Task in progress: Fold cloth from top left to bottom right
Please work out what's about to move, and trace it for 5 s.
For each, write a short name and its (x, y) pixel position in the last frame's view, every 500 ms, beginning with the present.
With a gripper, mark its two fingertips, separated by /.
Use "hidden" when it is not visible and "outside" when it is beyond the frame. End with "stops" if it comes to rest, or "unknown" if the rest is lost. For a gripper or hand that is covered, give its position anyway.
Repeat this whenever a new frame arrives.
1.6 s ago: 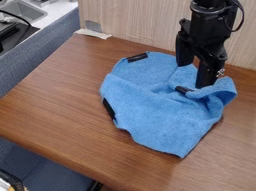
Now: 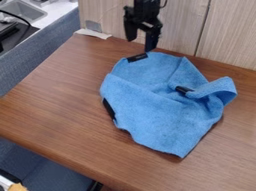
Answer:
blue cloth: (163, 101) (163, 101) (163, 100) (162, 99) (164, 101) (166, 104) (168, 107) (170, 109) stops
black robot gripper: (132, 40)/(149, 51) (124, 51)/(141, 59) (122, 58)/(134, 64) (125, 59)/(130, 62) (139, 66)/(142, 69) (155, 75)/(159, 78) (172, 85)/(175, 88) (177, 105)/(181, 108) (175, 121)/(179, 129) (173, 116)/(179, 135) (173, 109)/(180, 134)

